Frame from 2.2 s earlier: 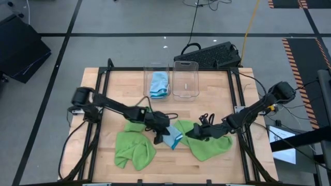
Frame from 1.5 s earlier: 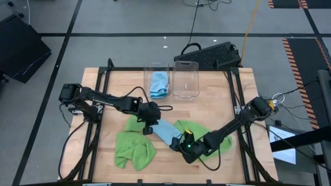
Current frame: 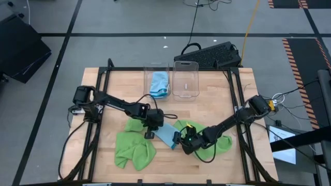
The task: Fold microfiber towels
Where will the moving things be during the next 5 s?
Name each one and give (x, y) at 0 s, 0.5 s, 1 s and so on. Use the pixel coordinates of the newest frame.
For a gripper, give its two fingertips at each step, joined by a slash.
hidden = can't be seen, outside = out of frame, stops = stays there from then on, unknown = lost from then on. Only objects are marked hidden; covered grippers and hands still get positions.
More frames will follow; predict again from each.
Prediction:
light blue towel: (166, 134) (167, 135) (167, 135) (167, 135) (167, 135) (168, 134) (167, 133) (160, 140) (161, 130) (173, 108) (181, 107)
robot's left gripper: (157, 129)/(157, 130) (158, 130)/(158, 130) (158, 130)/(158, 130) (158, 130)/(158, 130) (158, 130)/(158, 131) (158, 133)/(158, 133) (158, 133)/(158, 134) (151, 129)/(151, 132) (148, 122)/(149, 129) (150, 101)/(151, 107) (160, 77)/(157, 83)
robot's right gripper: (173, 140)/(180, 143) (170, 140)/(178, 144) (168, 141)/(175, 145) (172, 142)/(180, 146) (170, 136)/(177, 139) (171, 132)/(175, 135) (172, 131)/(172, 131) (164, 139)/(164, 139) (162, 129)/(162, 129) (174, 108)/(175, 108) (189, 100)/(189, 100)

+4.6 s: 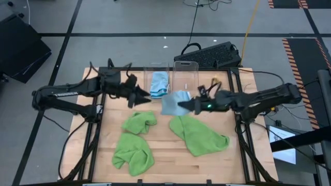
light blue towel: (175, 103) (182, 108) (189, 109) (196, 105) (201, 100) (205, 92) (206, 89) (207, 83) (208, 74) (208, 66) (208, 58)
robot's left gripper: (151, 95)/(151, 101) (164, 79)/(162, 85) (189, 96)/(184, 104) (193, 107)/(187, 114) (195, 104)/(194, 108) (199, 91)/(198, 94) (199, 89)/(199, 91) (195, 82)/(196, 85) (185, 84)/(187, 86) (201, 85)/(199, 82) (205, 72)/(202, 66)
robot's right gripper: (178, 103)/(178, 103) (190, 103)/(190, 103) (193, 111)/(193, 110) (203, 105)/(202, 105) (207, 100)/(207, 99) (213, 90)/(213, 89) (214, 87)/(214, 87) (214, 83)/(214, 82) (219, 65)/(219, 64) (219, 55)/(219, 55) (213, 54)/(213, 55)

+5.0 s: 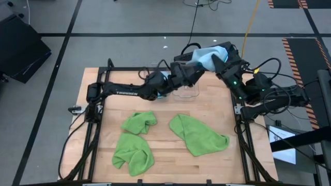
light blue towel: (208, 58) (207, 57) (205, 59) (204, 60) (203, 61) (205, 64) (204, 67) (202, 68) (202, 67) (201, 65) (198, 62)
robot's left gripper: (205, 72)/(202, 66) (203, 67)/(198, 59) (202, 64)/(197, 56) (199, 61)/(193, 54) (197, 59)/(192, 54) (199, 64)/(197, 59) (201, 69)/(199, 62) (201, 67)/(198, 60) (200, 65)/(199, 62) (198, 59)/(197, 59) (200, 59)/(200, 59)
robot's right gripper: (213, 54)/(213, 55) (212, 55)/(212, 55) (209, 58)/(208, 58) (207, 61)/(207, 62) (208, 61)/(208, 61) (207, 62)/(207, 62) (205, 64)/(205, 64) (202, 65)/(202, 66) (202, 65)/(202, 66) (203, 66)/(202, 67) (215, 70)/(213, 72)

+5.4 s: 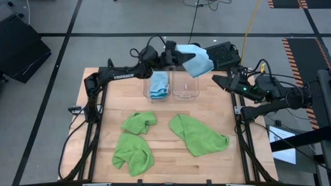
light blue towel: (195, 60) (182, 68) (163, 78) (161, 84) (160, 85) (159, 85) stops
robot's left gripper: (195, 55)/(195, 55) (185, 66)/(185, 66) (167, 77)/(167, 77) (166, 79)/(166, 79) (164, 80)/(164, 80) (160, 80)/(161, 81) (153, 74)/(157, 78) (154, 71)/(157, 74) (160, 79)/(161, 80) (164, 76)/(165, 76) (152, 79)/(152, 79)
robot's right gripper: (212, 75)/(212, 78) (213, 79)/(212, 81) (213, 79)/(212, 81) (213, 78)/(213, 80) (214, 78)/(213, 79) (214, 78)/(213, 79) (214, 78)/(213, 79) (214, 78)/(213, 80) (214, 78)/(213, 80) (213, 79)/(213, 81) (211, 84)/(212, 82)

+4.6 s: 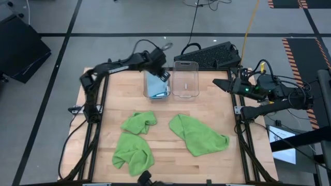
green towel: (139, 122) (139, 122) (139, 122) (139, 122) (141, 121) (144, 119) (147, 117) (154, 122) (161, 123) (166, 116) (171, 115)
robot's left gripper: (163, 73)/(164, 74) (148, 86)/(149, 87) (142, 114)/(145, 117) (122, 125)/(129, 129) (125, 123)/(127, 126) (133, 118)/(133, 118) (142, 111)/(142, 111) (146, 118)/(146, 118) (152, 118)/(152, 118) (157, 111)/(157, 111) (171, 110)/(171, 110)
robot's right gripper: (213, 79)/(213, 81) (209, 85)/(211, 82) (201, 96)/(202, 91) (197, 96)/(197, 91) (189, 93)/(188, 90) (177, 93)/(177, 92) (165, 102)/(168, 99) (157, 107)/(161, 103) (162, 113)/(164, 108) (175, 114)/(175, 106) (176, 121)/(175, 112)

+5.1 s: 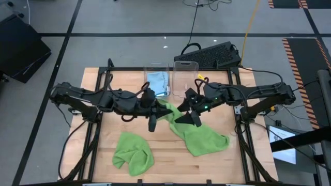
green towel: (172, 115) (172, 116) (173, 116) (175, 115) (180, 108) (187, 98) (201, 84) (210, 75) (212, 73) (208, 74) (198, 79)
robot's left gripper: (173, 110)/(173, 111) (173, 112)/(174, 112) (170, 112)/(170, 113) (170, 110)/(170, 110) (168, 109)/(170, 114) (158, 108)/(163, 116) (175, 108)/(178, 114) (179, 97)/(180, 103) (188, 84)/(191, 93) (189, 80)/(190, 85) (180, 82)/(180, 82)
robot's right gripper: (175, 121)/(174, 112) (172, 117)/(172, 113) (172, 115)/(172, 115) (172, 115)/(172, 115) (177, 112)/(177, 112) (188, 98)/(188, 98) (207, 82)/(206, 82) (224, 70)/(223, 70) (223, 71)/(222, 70) (218, 72)/(217, 72) (207, 78)/(206, 78)

